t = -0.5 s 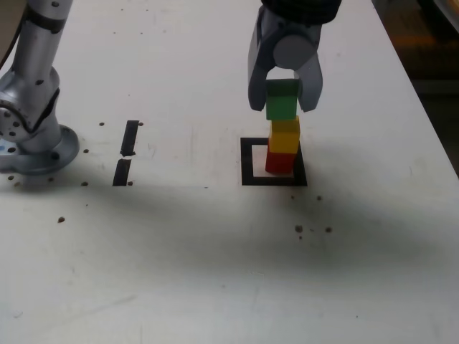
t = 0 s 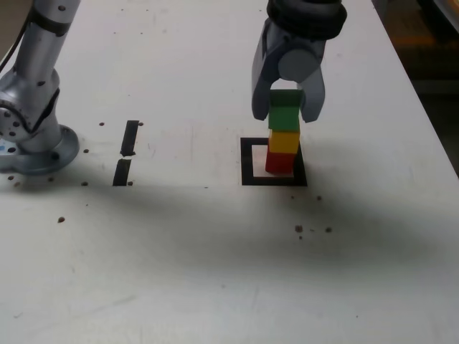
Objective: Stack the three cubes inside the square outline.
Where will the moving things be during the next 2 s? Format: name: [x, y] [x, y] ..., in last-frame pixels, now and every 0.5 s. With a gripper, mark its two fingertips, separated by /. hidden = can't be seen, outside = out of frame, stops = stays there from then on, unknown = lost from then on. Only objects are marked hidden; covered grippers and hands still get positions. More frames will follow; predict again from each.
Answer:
gripper: [281, 117]/[267, 114] [322, 129]/[266, 116] [331, 101]/[260, 91] [240, 75]/[166, 63] [171, 133]/[106, 113]

